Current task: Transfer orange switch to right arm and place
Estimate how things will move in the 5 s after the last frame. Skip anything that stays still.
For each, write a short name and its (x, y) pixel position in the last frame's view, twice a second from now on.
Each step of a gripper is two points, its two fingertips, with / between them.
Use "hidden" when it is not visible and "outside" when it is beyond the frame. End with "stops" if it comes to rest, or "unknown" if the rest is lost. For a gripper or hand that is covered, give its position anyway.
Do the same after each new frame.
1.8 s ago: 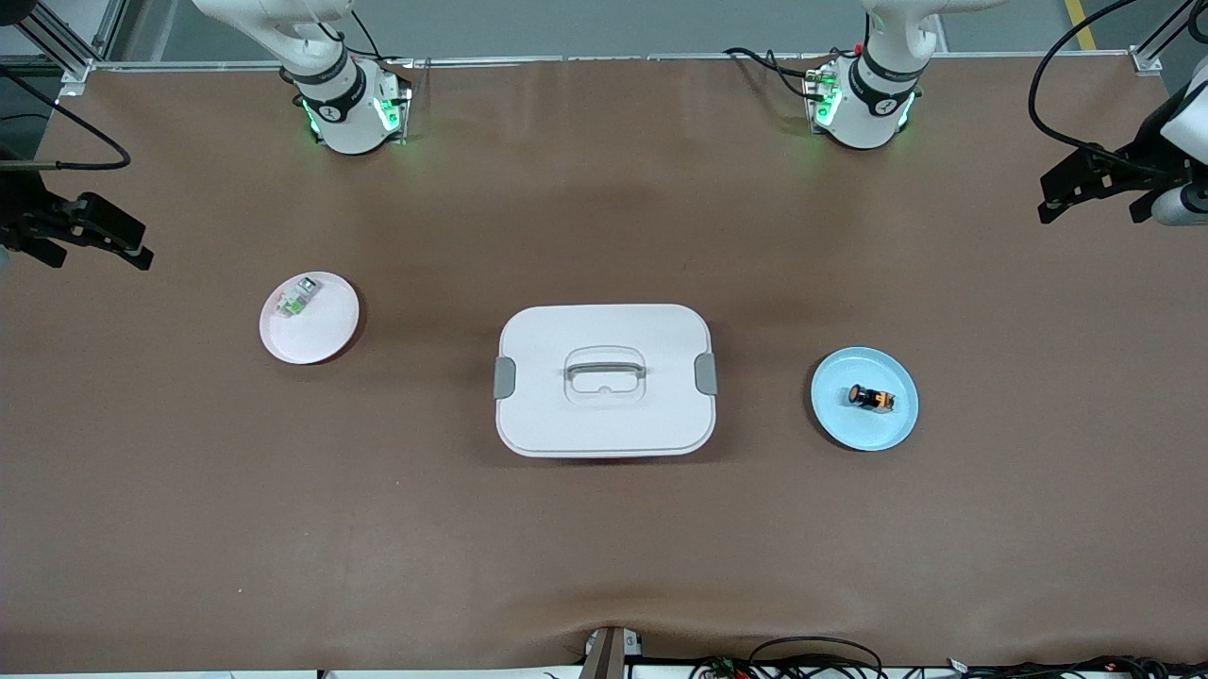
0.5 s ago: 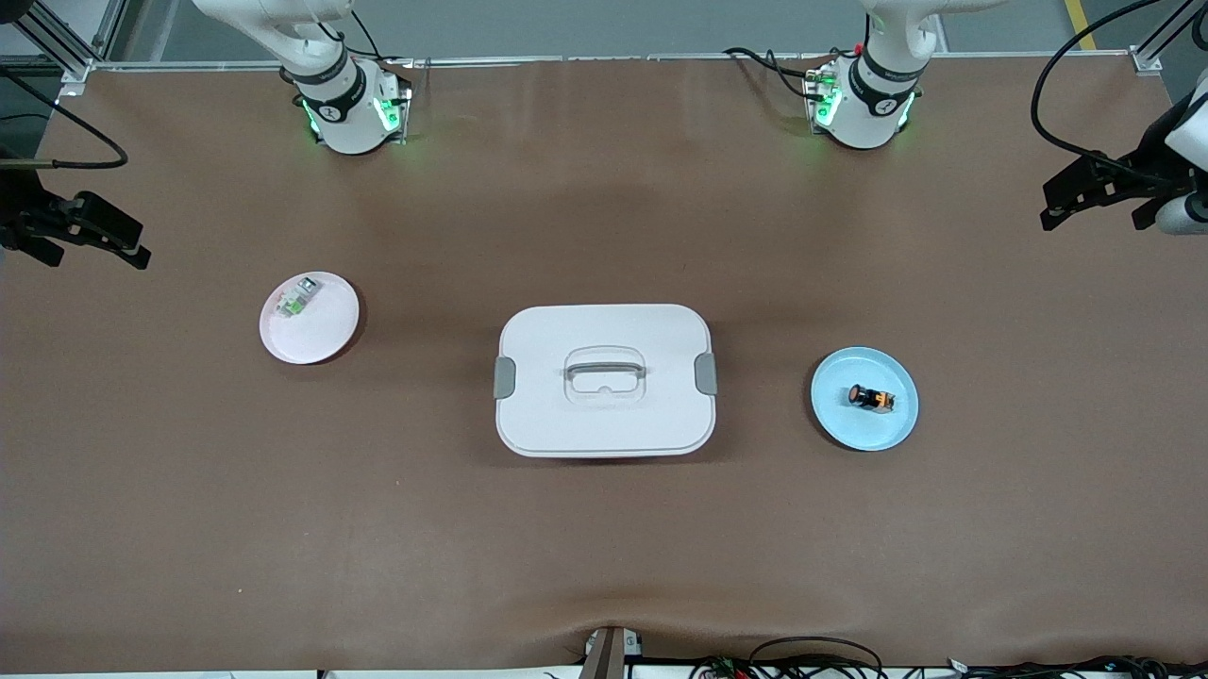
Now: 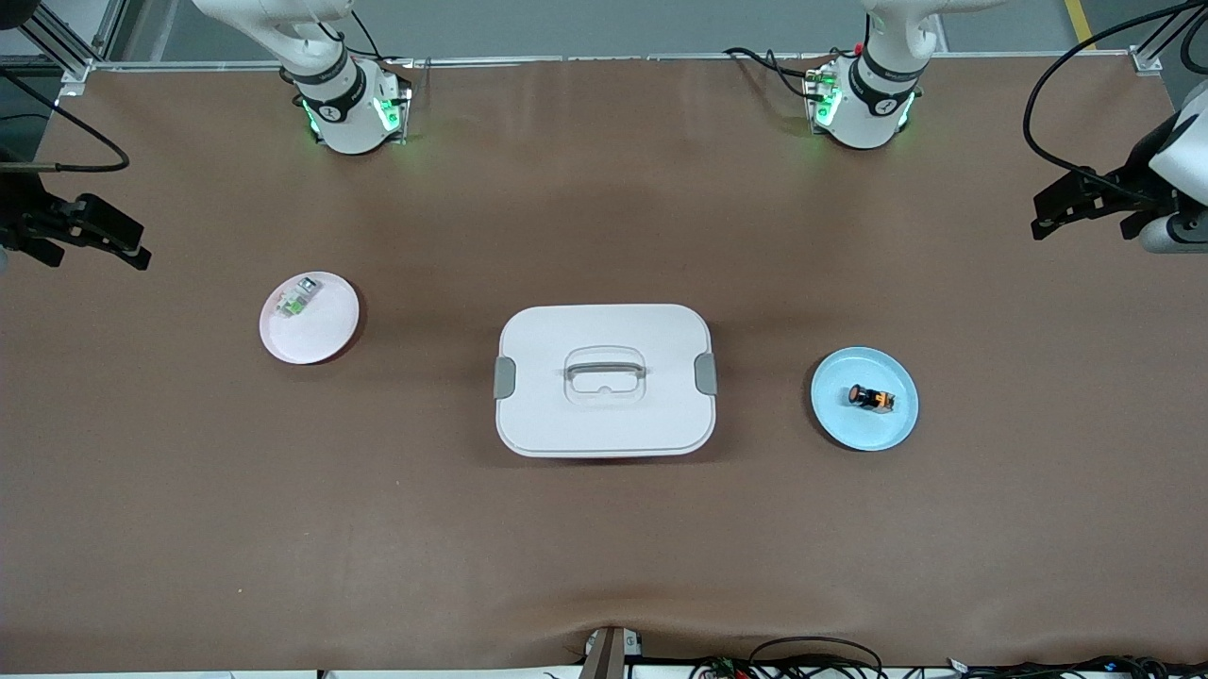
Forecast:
orange and black switch: (870, 398) (870, 398) (870, 398) (870, 398) (870, 398) (870, 398) (870, 398) (870, 398) (872, 398) (852, 384) (815, 364)
robot's left gripper: (1038, 233)/(1121, 232) (1012, 253)/(1089, 252) (969, 300)/(1037, 300) (924, 334)/(986, 343) (888, 361)/(943, 375) (867, 380)/(917, 395) (857, 386)/(906, 401) (853, 390)/(893, 402) (859, 399)/(896, 410) (856, 384)/(897, 393) (801, 369)/(845, 372)
robot's right gripper: (63, 259)/(144, 262) (61, 263)/(141, 266) (60, 263)/(141, 267) (56, 260)/(139, 265) (72, 260)/(154, 265) (71, 259)/(153, 264) (74, 259)/(155, 263) (76, 259)/(157, 263) (79, 258)/(159, 262) (96, 261)/(173, 263) (140, 277)/(210, 275)

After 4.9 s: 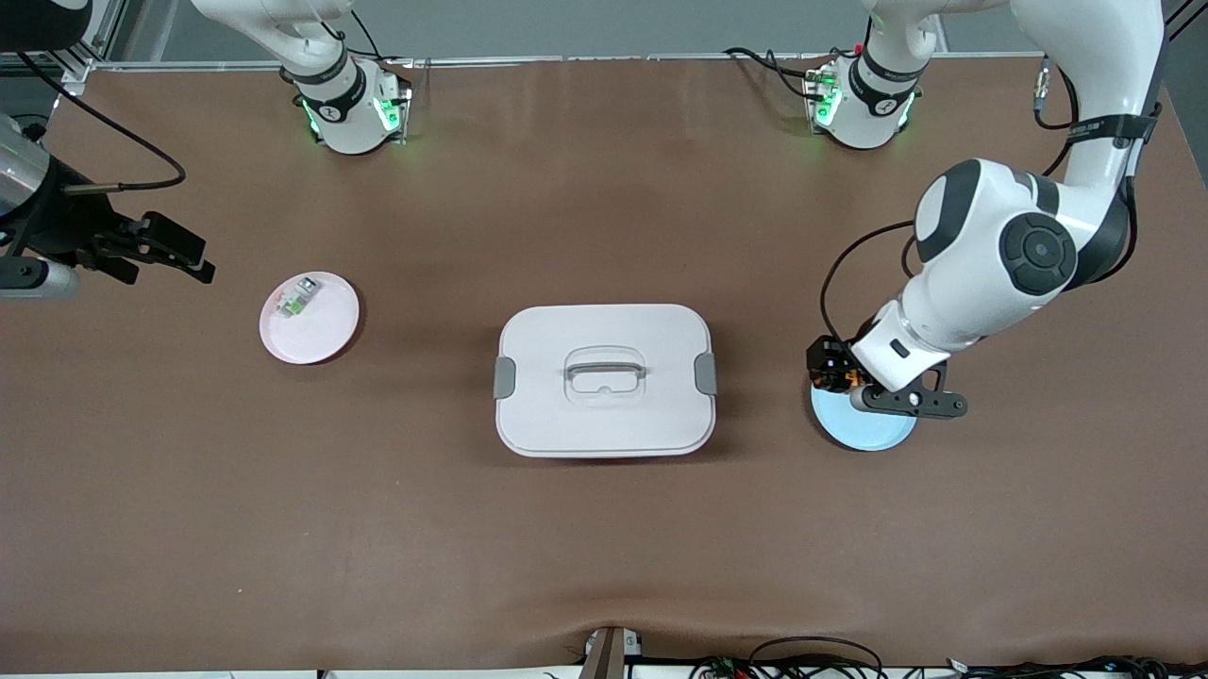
orange and black switch: (832, 370) (751, 344) (671, 318) (607, 307) (572, 305) (555, 299) (550, 294) stops
robot's left gripper: (814, 373)/(858, 378) (750, 352)/(792, 343) (660, 325)/(697, 303) (597, 313)/(625, 281) (562, 310)/(579, 271) (542, 300)/(558, 261) stops
robot's right gripper: (138, 276)/(208, 276) (183, 275)/(244, 272) (259, 284)/(307, 283) (315, 281)/(358, 284) (399, 257)/(433, 257) (457, 240)/(494, 230) (491, 256)/(524, 243) (515, 274)/(546, 264) (526, 284)/(560, 273) (547, 289)/(570, 282) (554, 289)/(570, 284)

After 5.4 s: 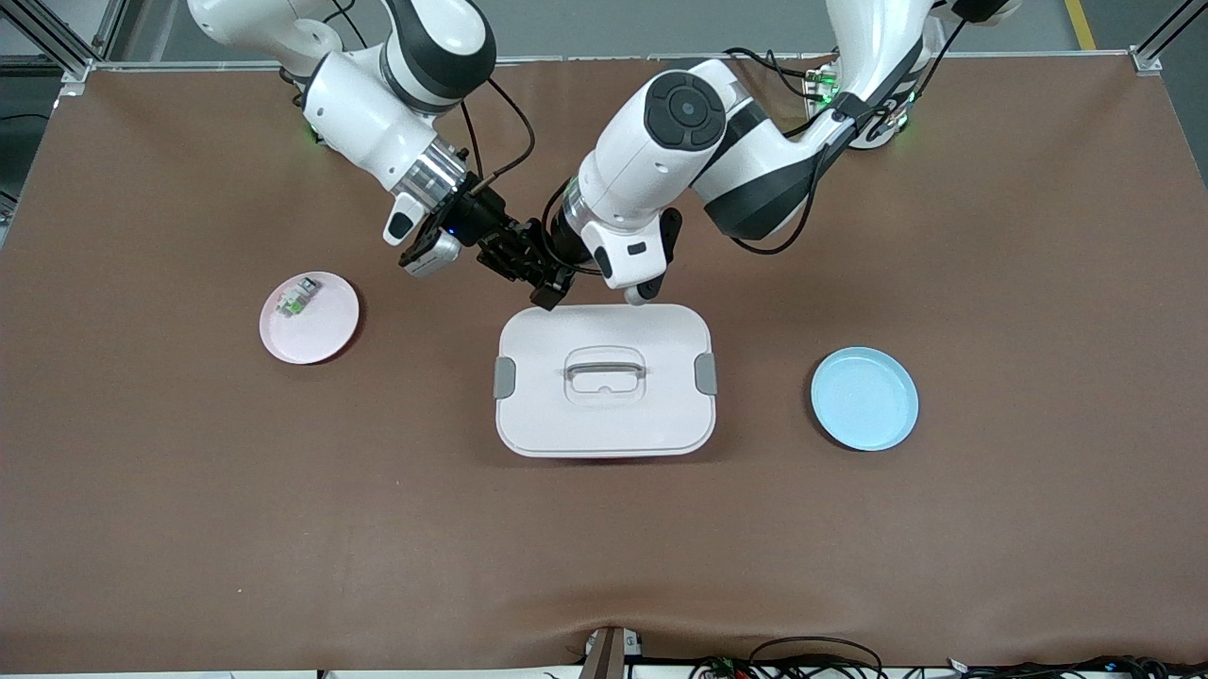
orange and black switch: (547, 292) (544, 292) (497, 295) (437, 290) (358, 275) (327, 279) (323, 284) (323, 294) (323, 306) stops
robot's left gripper: (538, 297)/(558, 250) (579, 304)/(609, 251) (723, 347)/(765, 298) (895, 388)/(939, 340) (983, 362)/(1043, 327) (1008, 335)/(1078, 311) (1022, 284)/(1105, 269) (1037, 228)/(1123, 218) (1027, 220)/(1112, 212) stops
robot's right gripper: (555, 292)/(571, 287) (551, 297)/(569, 291) (508, 307)/(530, 296) (430, 297)/(453, 282) (342, 285)/(361, 265) (319, 290)/(334, 269) (322, 297)/(334, 277) (316, 306)/(326, 288) (319, 321)/(329, 303) stops

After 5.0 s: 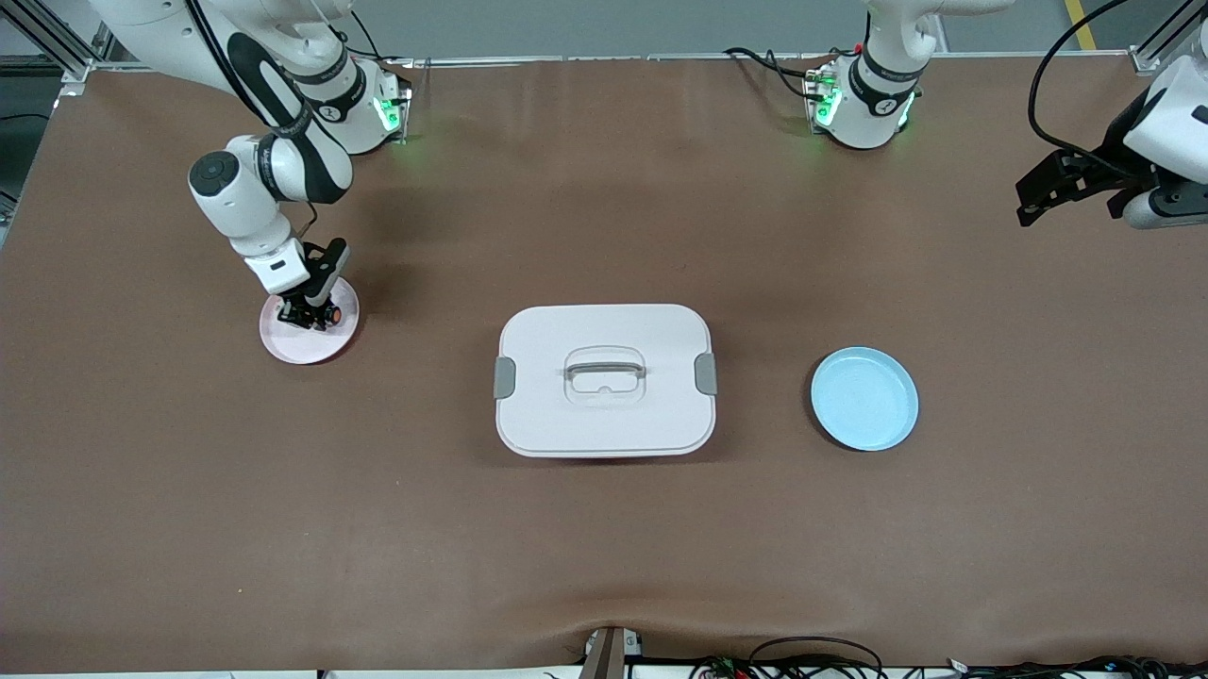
robot's right gripper: (319, 329)/(328, 311) (320, 329)/(329, 311) (313, 337)/(330, 307) (308, 341)/(329, 300) (293, 330)/(317, 286) (280, 311)/(315, 271) (245, 282)/(296, 260) (202, 262)/(261, 259) (114, 255)/(179, 263) (85, 250)/(152, 260) (57, 231)/(128, 242)

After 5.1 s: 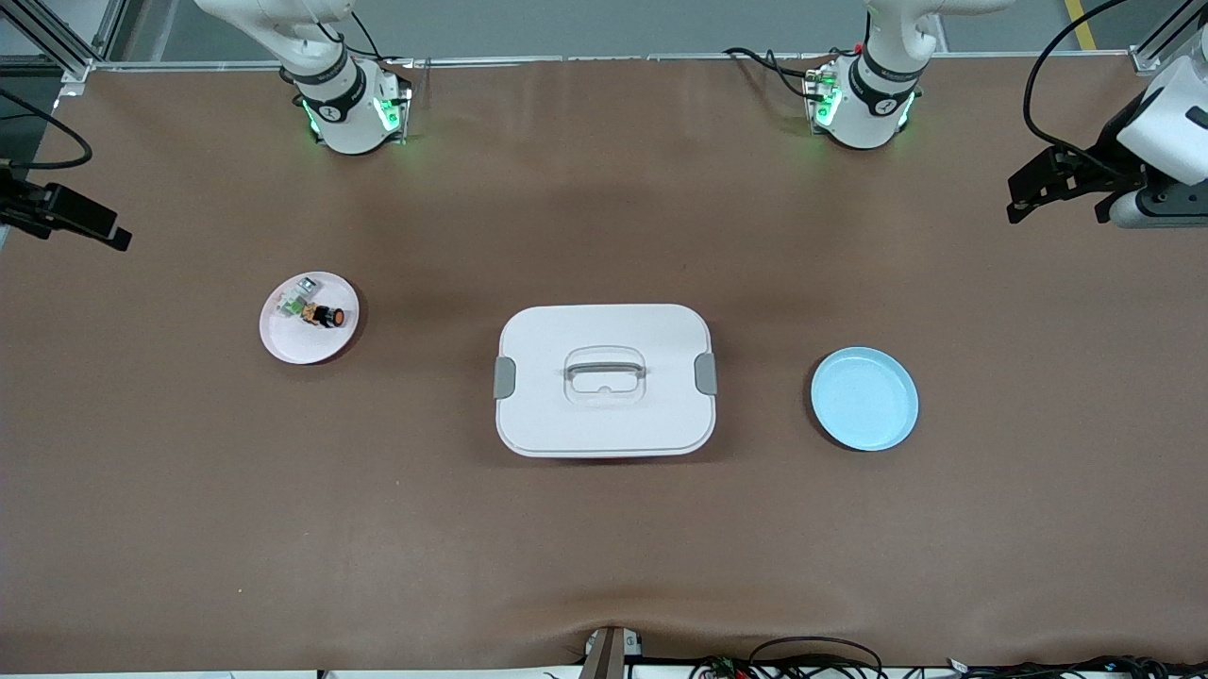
robot's right gripper: (54, 231)/(126, 242) outside/(77, 209) outside/(64, 204) (4, 203)/(84, 207) (12, 214)/(93, 215) (7, 224)/(90, 225) (11, 238)/(93, 239) (16, 238)/(98, 239) (6, 238)/(96, 240) (6, 239)/(95, 241) (36, 248)/(119, 248)

